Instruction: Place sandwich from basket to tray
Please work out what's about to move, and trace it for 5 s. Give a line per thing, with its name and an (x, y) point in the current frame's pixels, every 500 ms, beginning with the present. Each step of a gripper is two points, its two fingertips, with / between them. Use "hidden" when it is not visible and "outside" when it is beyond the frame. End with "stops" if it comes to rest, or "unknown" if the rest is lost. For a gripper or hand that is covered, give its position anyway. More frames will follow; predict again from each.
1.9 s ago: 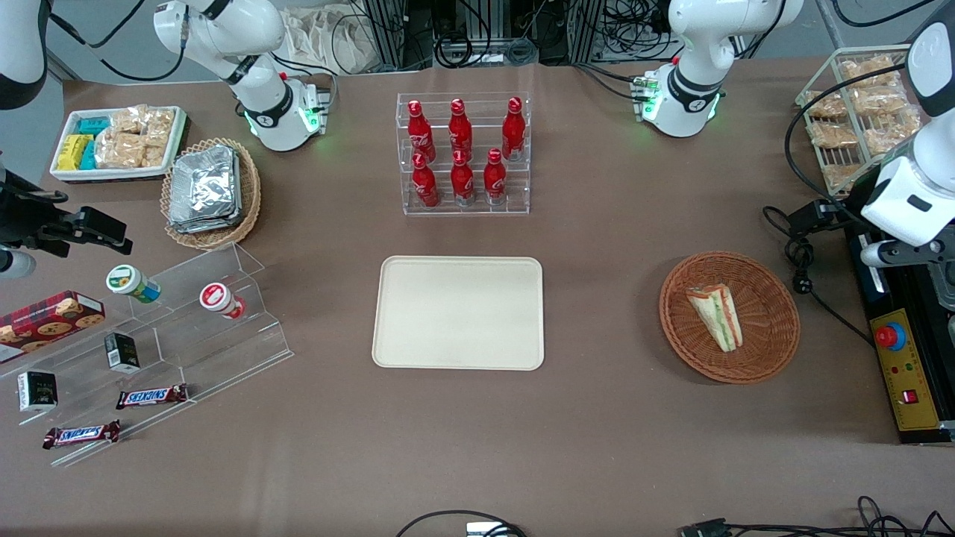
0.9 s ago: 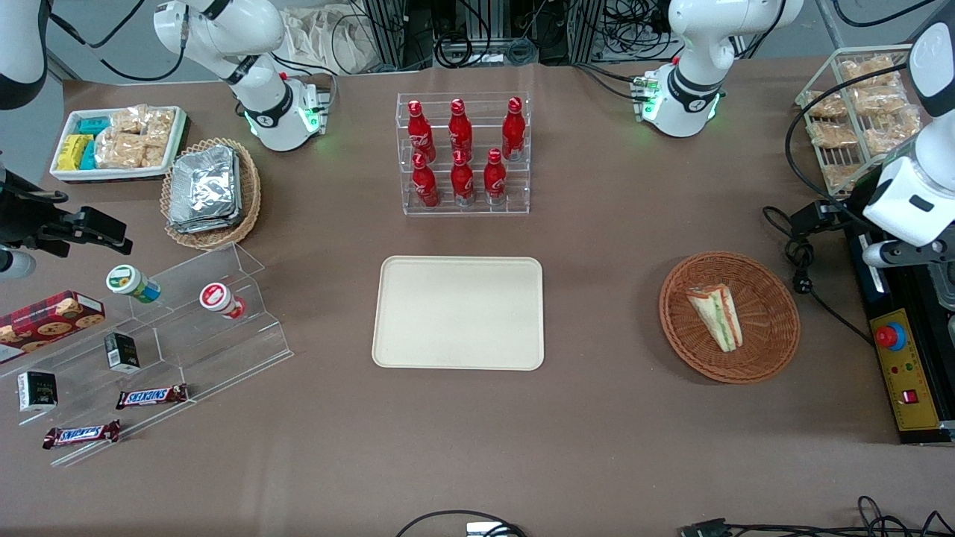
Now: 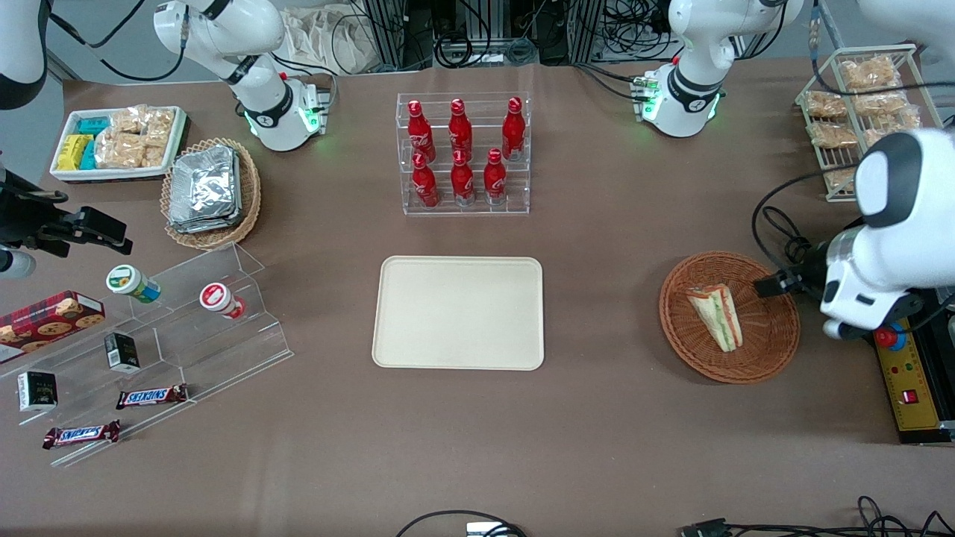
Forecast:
wrapped triangular sandwich: (716, 316) (716, 316) (716, 316) (718, 316) (724, 315) (727, 313) (677, 298) hidden hidden hidden hidden
gripper: (757, 286)/(802, 267) (728, 311)/(767, 292) (710, 316)/(747, 298) (703, 318)/(738, 301) (708, 315)/(726, 306) (721, 311)/(737, 304) (679, 295)/(697, 291) (601, 281)/(620, 282) (556, 292)/(574, 294) (534, 302)/(550, 302) (518, 306)/(534, 305)

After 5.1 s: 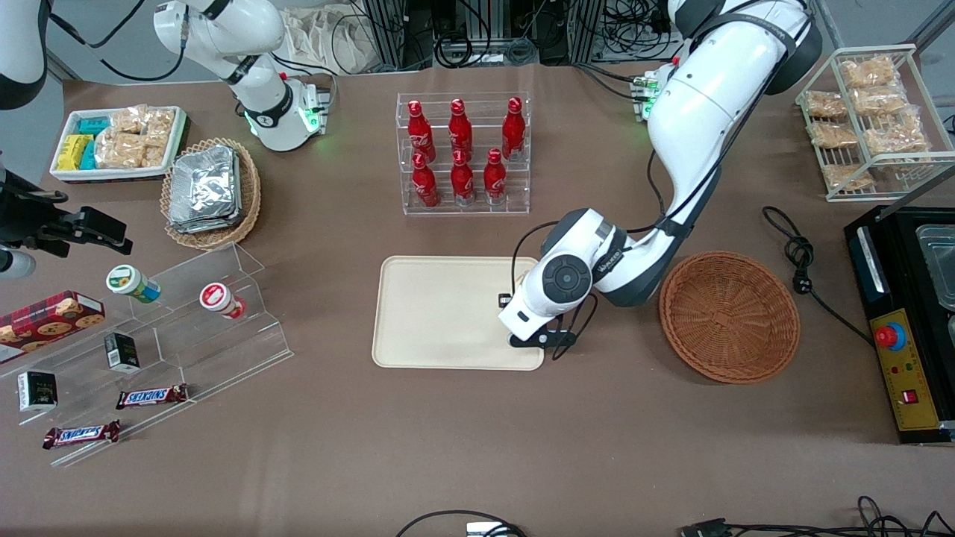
gripper: (517, 306)/(533, 305) (510, 307)/(534, 305) (500, 315)/(539, 313) (529, 323)/(573, 319) (633, 299)/(686, 295) (754, 274)/(812, 272) (816, 240)/(876, 240) (807, 231)/(865, 231) (801, 220)/(860, 219) (814, 226)/(875, 223) (807, 227)/(870, 225)

